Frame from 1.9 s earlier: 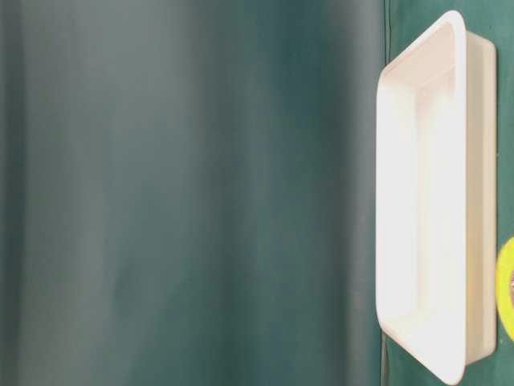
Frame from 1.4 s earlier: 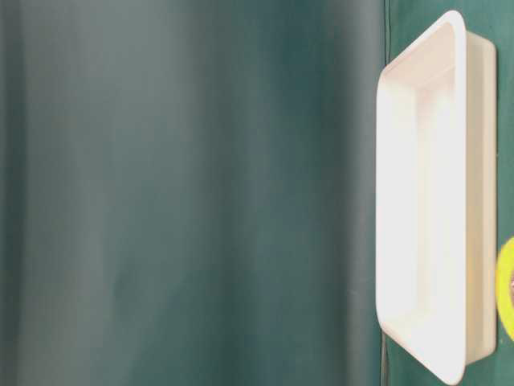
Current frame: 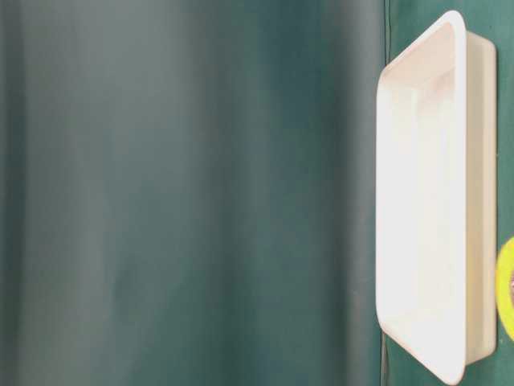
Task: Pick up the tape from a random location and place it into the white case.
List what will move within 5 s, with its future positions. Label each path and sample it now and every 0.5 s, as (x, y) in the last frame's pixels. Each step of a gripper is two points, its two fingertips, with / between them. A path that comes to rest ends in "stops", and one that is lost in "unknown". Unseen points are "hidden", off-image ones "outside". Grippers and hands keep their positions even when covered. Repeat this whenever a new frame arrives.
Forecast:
left gripper: outside outside (100, 380)/(112, 381) (54, 240)/(104, 223) (46, 119)/(121, 93) (199, 99)/(240, 90) (329, 148)/(312, 122) (353, 157)/(325, 129) (356, 148)/(327, 124) outside outside

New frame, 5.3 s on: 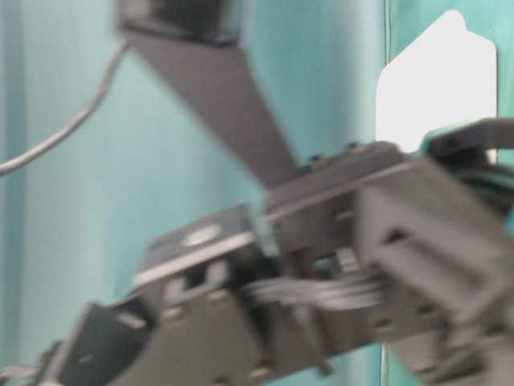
black tape roll: hidden hidden hidden hidden hidden hidden (401, 144) (242, 139) (229, 141) (228, 142) (241, 171)
left gripper: outside outside outside outside outside outside (459, 139)/(433, 140) (275, 134)/(265, 136) (263, 138)/(255, 138) (262, 138)/(254, 138) (263, 160)/(256, 161)

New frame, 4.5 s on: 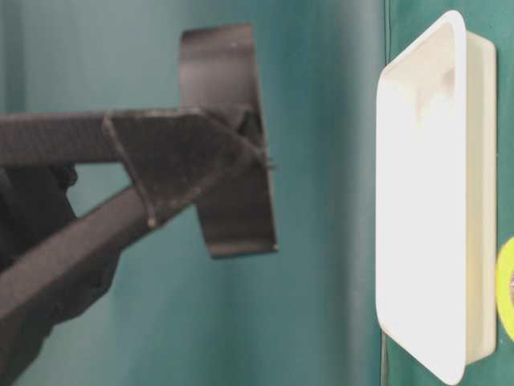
black tape roll: (228, 142) (241, 171) (249, 198) (240, 212) (236, 214) (240, 215) (259, 213) (335, 206) (373, 205) (411, 204) (436, 203)
left gripper: (262, 138)/(254, 138) (263, 160)/(256, 161) (261, 182)/(256, 183) (250, 197)/(247, 197) (246, 200)/(243, 199) (250, 200)/(246, 199) (271, 199)/(266, 198) (349, 192)/(342, 192) (386, 190)/(378, 190) (422, 188)/(414, 189) (423, 186)/(416, 187)

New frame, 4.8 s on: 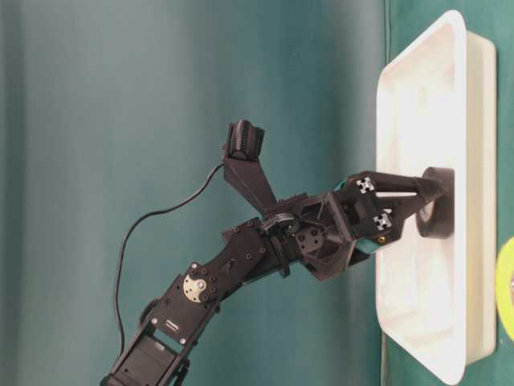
left gripper: (444, 187)/(437, 188) (387, 185)/(381, 185) (331, 183)/(324, 182) (274, 182)/(268, 179) (226, 252)/(220, 251) (177, 323)/(172, 324) (138, 381)/(133, 383) outside outside outside outside
right gripper: outside outside outside outside outside outside outside outside outside (181, 4)/(175, 6) (196, 94)/(189, 101)

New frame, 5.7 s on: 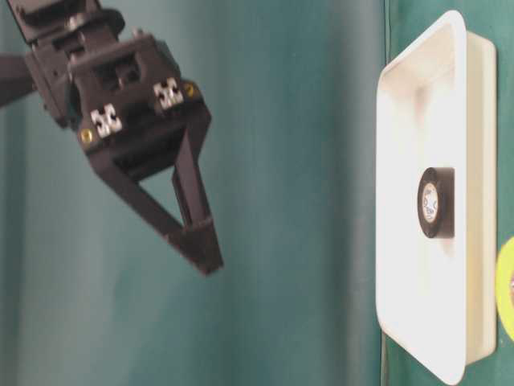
right gripper: (215, 269)/(212, 269) (227, 310)/(224, 308) (299, 291)/(293, 291) (371, 271)/(363, 274) (372, 270)/(364, 274) (386, 271)/(377, 274) (404, 273)/(394, 274) (475, 287)/(457, 285) (510, 295)/(505, 290) (512, 296)/(512, 292) (512, 296)/(512, 293)

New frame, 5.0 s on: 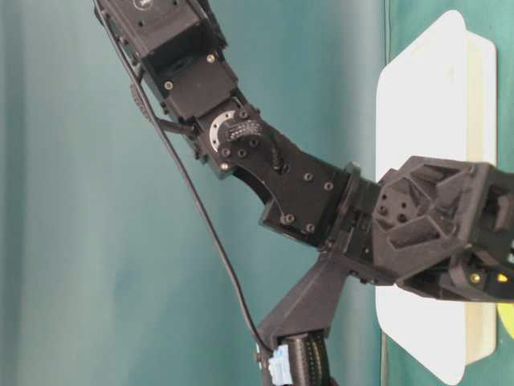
yellow tape roll: (512, 291) (512, 291) (490, 292) (401, 290) (279, 280) (216, 271) (209, 269) (210, 261) (218, 222) (226, 182) (233, 142)
right gripper: (512, 296)/(512, 294) (512, 295)/(512, 294) (504, 297)/(500, 295) (429, 296)/(420, 294) (295, 284)/(289, 284) (226, 275)/(222, 274) (218, 272)/(215, 271) (220, 264)/(217, 263) (229, 220)/(225, 220) (236, 179)/(232, 180) (243, 138)/(240, 139)

